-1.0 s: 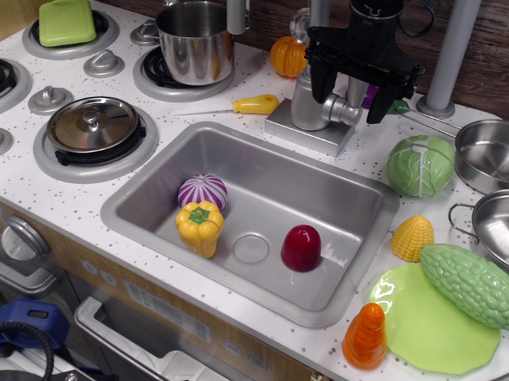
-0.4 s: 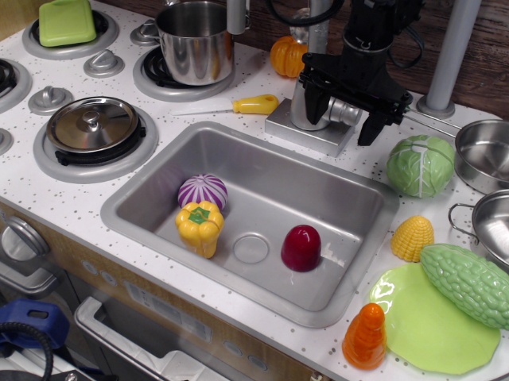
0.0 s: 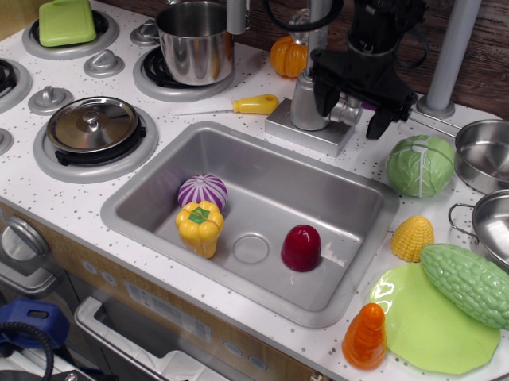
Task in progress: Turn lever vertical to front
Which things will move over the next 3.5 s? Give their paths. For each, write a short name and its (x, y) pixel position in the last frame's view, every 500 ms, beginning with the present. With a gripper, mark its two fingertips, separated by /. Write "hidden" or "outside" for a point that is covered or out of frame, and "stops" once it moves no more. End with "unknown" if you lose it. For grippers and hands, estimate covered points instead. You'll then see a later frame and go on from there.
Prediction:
gray faucet lever: (356, 90) (356, 90) (356, 90) (353, 96) (349, 102) (343, 117) (340, 128) (340, 131)
black robot gripper: (323, 116)/(371, 138) (334, 80)/(381, 102) (348, 73)/(382, 90) (341, 84)/(373, 98) (334, 95)/(365, 106) (326, 119)/(356, 126) (324, 133)/(352, 141) (323, 136)/(352, 144)

